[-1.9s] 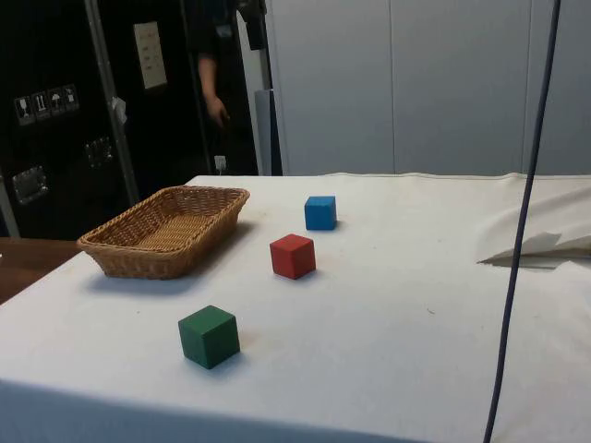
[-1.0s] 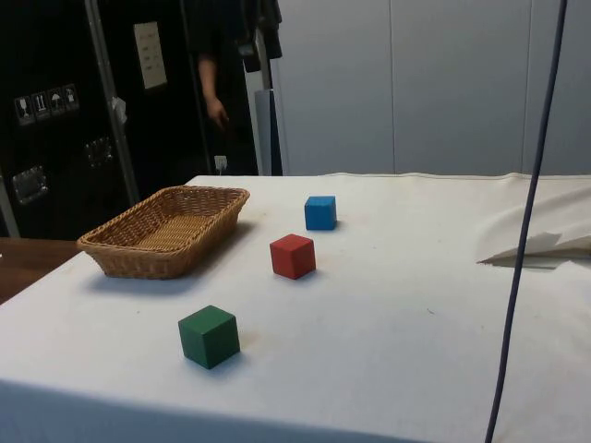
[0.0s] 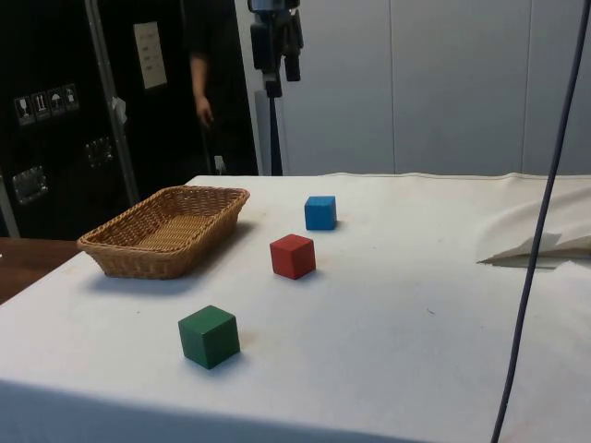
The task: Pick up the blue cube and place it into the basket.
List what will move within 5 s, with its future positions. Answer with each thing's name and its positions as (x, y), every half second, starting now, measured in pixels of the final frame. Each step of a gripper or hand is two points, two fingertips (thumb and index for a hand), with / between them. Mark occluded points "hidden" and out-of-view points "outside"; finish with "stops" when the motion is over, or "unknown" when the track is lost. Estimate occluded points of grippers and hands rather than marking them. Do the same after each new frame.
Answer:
black robot gripper: (274, 97)/(294, 80) (286, 108)/(302, 92) (295, 122)/(307, 107) (306, 137)/(316, 121) (311, 154)/(320, 138) (313, 169)/(322, 152) (315, 184)/(324, 166) (316, 197)/(325, 179) (317, 205)/(325, 188) (319, 213)/(325, 198) (319, 219)/(325, 205)
human hand: (212, 121)/(208, 128) (211, 122)/(205, 130) (211, 123)/(206, 130) (219, 126)/(214, 134) (215, 128)/(211, 138) (227, 122)/(223, 130) (239, 116)/(236, 122) (248, 111)/(246, 116) outside outside outside

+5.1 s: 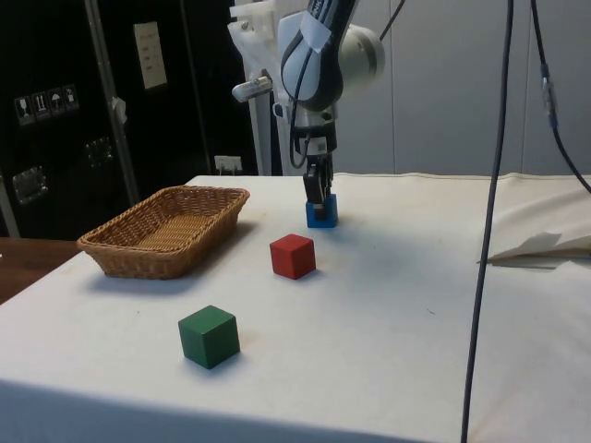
blue cube: (321, 210) (317, 200) (310, 183) (305, 168) (296, 154) (284, 144) (272, 135) (255, 133) (237, 133) (220, 136) (202, 148)
black robot gripper: (319, 219)/(325, 205) (314, 208)/(320, 195) (307, 191)/(314, 178) (302, 176)/(309, 164) (293, 162)/(299, 150) (281, 150)/(288, 139) (269, 143)/(276, 132) (252, 140)/(259, 129) (235, 139)/(242, 128) (216, 141)/(224, 130) (198, 154)/(207, 143)

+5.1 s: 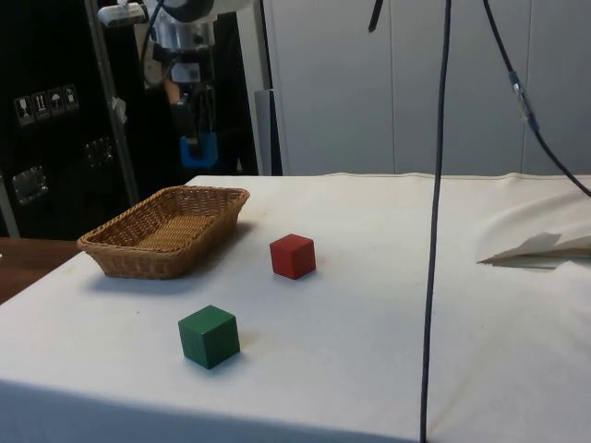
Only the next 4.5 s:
blue cube: (199, 150) (186, 170) (177, 189) (177, 208) (175, 218) (174, 222) stops
black robot gripper: (195, 157)/(204, 146) (182, 177)/(190, 165) (174, 197)/(182, 185) (174, 217)/(182, 203) (171, 226)/(180, 212) (166, 221)/(178, 207) (159, 208)/(177, 194) (152, 196)/(175, 182) (158, 179)/(182, 166) (170, 167)/(194, 157)

